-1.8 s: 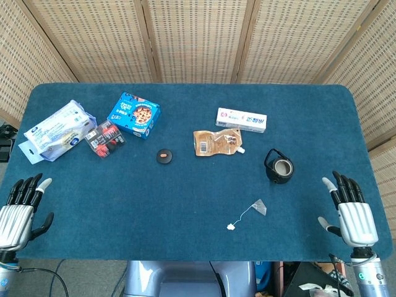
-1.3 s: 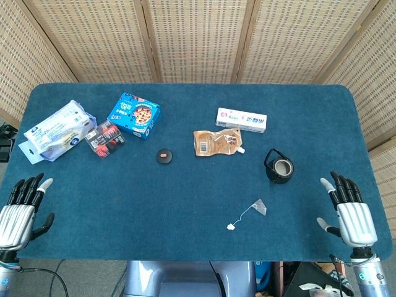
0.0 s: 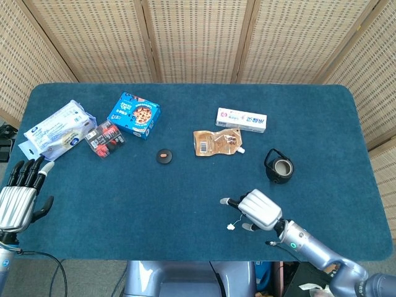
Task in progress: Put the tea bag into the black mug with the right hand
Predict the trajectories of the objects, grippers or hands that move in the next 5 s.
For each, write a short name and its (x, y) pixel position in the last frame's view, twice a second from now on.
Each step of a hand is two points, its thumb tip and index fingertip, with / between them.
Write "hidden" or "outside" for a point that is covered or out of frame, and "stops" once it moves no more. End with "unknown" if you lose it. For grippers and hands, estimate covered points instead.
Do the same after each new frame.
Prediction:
right robot hand: (243, 225)/(221, 202) (244, 227)/(225, 209) (243, 230)/(230, 218) (240, 230)/(232, 220) (238, 229)/(232, 222) (236, 230)/(232, 226) (234, 231)/(231, 228) (233, 230)/(230, 228) (230, 228)/(227, 226) (229, 225)/(226, 222) (231, 215)/(228, 212)

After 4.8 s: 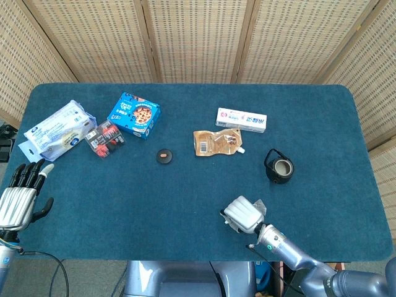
tea bag with string and tag: (258, 208) (250, 205) (234, 196) (243, 190) (252, 172) (262, 164) (281, 152) (277, 164) (282, 162) (282, 166) (281, 168)
right robot hand: (229, 223)/(226, 220) (234, 203)/(231, 200) (239, 186)/(237, 183) (243, 173)/(240, 170) (256, 159)/(254, 155) (275, 148)/(274, 143) (291, 144)/(290, 139) (294, 145)/(293, 141) (291, 150)/(291, 146) (287, 164)/(286, 160) (276, 173)/(275, 168)

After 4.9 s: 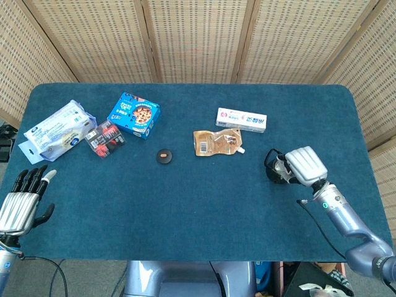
right robot hand: (277, 171)/(277, 168) (270, 179)/(269, 170) (262, 184)/(260, 167) (276, 177)/(267, 167) (284, 175)/(277, 167) (285, 175)/(278, 168) (284, 176)/(277, 168) (283, 176)/(277, 168) (286, 173)/(279, 168) stops

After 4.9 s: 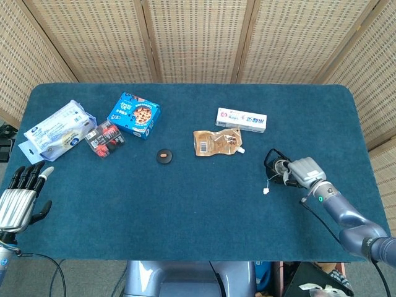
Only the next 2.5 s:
left robot hand: (50, 201)/(53, 168) (50, 201)/(53, 168) (50, 202)/(53, 168) (49, 206)/(51, 173) (51, 210)/(50, 176) (51, 217)/(49, 183)
right robot hand: (286, 172)/(280, 168) (287, 172)/(280, 168) (290, 170)/(278, 163) (303, 163)/(299, 146) (301, 184)/(317, 150) (306, 201)/(323, 167)

